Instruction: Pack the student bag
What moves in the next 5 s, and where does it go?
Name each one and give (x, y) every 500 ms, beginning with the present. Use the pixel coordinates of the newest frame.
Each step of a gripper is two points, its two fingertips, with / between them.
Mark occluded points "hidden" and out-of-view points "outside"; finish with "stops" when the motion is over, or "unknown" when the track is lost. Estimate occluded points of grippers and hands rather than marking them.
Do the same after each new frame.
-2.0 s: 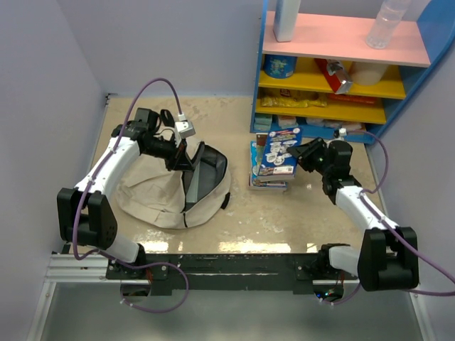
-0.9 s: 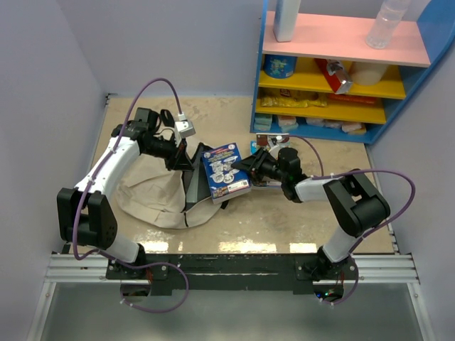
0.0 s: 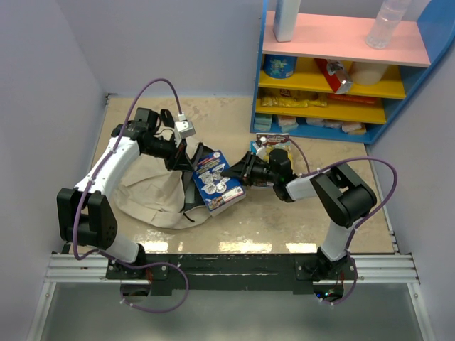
dark blue book: (218, 182) (216, 183) (204, 173) (192, 173) (185, 179) (187, 181) (185, 181) (183, 182) (183, 182) (180, 182) (173, 179)
robot's right gripper: (221, 174)/(222, 176) (218, 175)/(219, 177) (205, 161)/(207, 163) (192, 166)/(195, 169) (193, 175)/(203, 178) (207, 179)/(207, 179) (206, 184)/(206, 184) (188, 190)/(188, 190) (204, 175)/(204, 175) (198, 193)/(198, 193) (189, 194)/(189, 194)

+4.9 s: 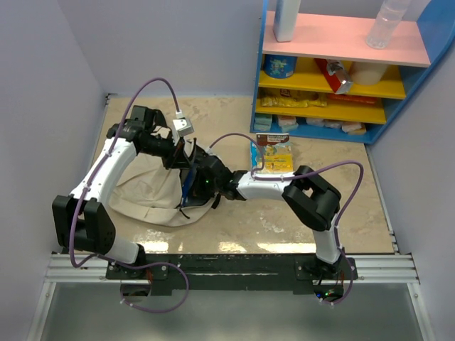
yellow book: (274, 157) (274, 157) (274, 157) (274, 157) (274, 157) (274, 157) (274, 157) (273, 156) (272, 155) (271, 155) (254, 162)
robot's right gripper: (189, 194)/(189, 194) (197, 180)/(197, 180) (191, 176)/(191, 176) (201, 168)/(209, 171) (249, 134)/(264, 141) (284, 148)/(298, 160) (278, 159)/(289, 172) (279, 159)/(285, 168) (285, 161)/(287, 163) (285, 158)/(286, 159) (267, 162)/(268, 164)

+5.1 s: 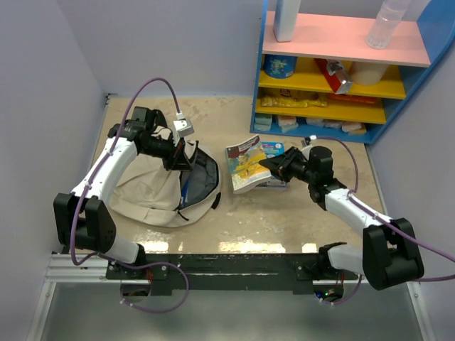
yellow book: (248, 164) (216, 177) (211, 172) (200, 173) (188, 176) (176, 178) stops
robot's right gripper: (260, 163)/(261, 165) (227, 172)/(228, 174) (214, 166)/(216, 168) (214, 161)/(215, 162) (200, 165)/(202, 167) (183, 176)/(185, 177) (190, 182)/(199, 185) (197, 179)/(197, 179) (188, 186)/(189, 186) (242, 143)/(258, 151) (272, 157)/(288, 168)

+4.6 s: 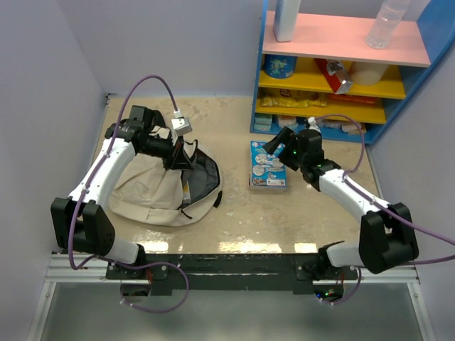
robot's right gripper: (264, 147)/(280, 157) (272, 161)/(288, 172) (281, 168)/(284, 171) (290, 170)/(294, 175) (261, 142)/(262, 143) (244, 153)/(245, 153) (248, 153)/(248, 153) (254, 155)/(254, 155) (258, 135)/(273, 142) (288, 159)/(301, 170) (281, 161)/(290, 171)

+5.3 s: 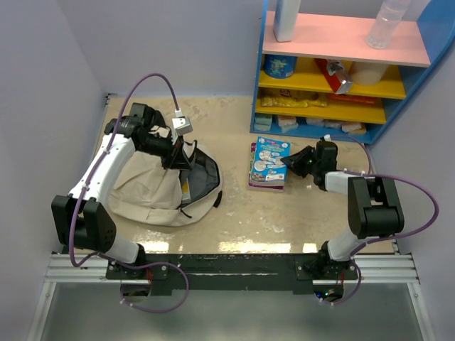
light blue book: (270, 161) (280, 162) (266, 148) (255, 148) (228, 167) (217, 181) (212, 184) (201, 176) (192, 173) (188, 176) (187, 178)
robot's right gripper: (284, 162)/(285, 163) (294, 159)/(296, 162) (280, 143)/(282, 145) (269, 141)/(271, 143) (240, 156)/(241, 157) (224, 170)/(224, 172) (221, 177)/(221, 179) (205, 161)/(206, 163) (194, 161)/(196, 163) (189, 167)/(194, 170) (196, 176)/(204, 178)

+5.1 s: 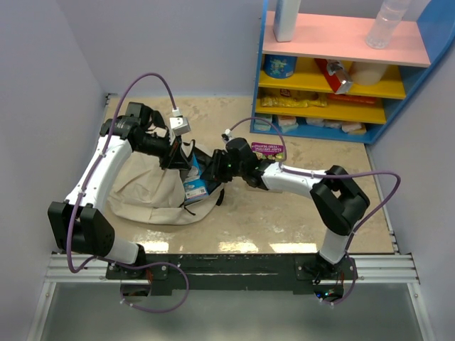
light blue book: (187, 178) (186, 178) (184, 180) (179, 180) (174, 179) (169, 178) (167, 178) (168, 178) hidden hidden hidden
robot's left gripper: (192, 166)/(192, 167) (192, 166)/(192, 167) (191, 167)/(192, 167) (191, 167)/(192, 167) (191, 166)/(191, 166) (191, 166)/(191, 166) (191, 166)/(191, 166) (191, 166)/(191, 166) (191, 158)/(193, 168) (242, 144)/(245, 159) (246, 145)/(255, 157)
robot's right gripper: (201, 177)/(205, 178) (211, 182)/(211, 182) (203, 192)/(203, 192) (185, 196)/(185, 196) (194, 188)/(194, 188) (186, 187)/(186, 187) (191, 182)/(195, 182) (257, 149)/(276, 157) (273, 163)/(290, 172) (276, 163)/(291, 172) (276, 158)/(290, 169)

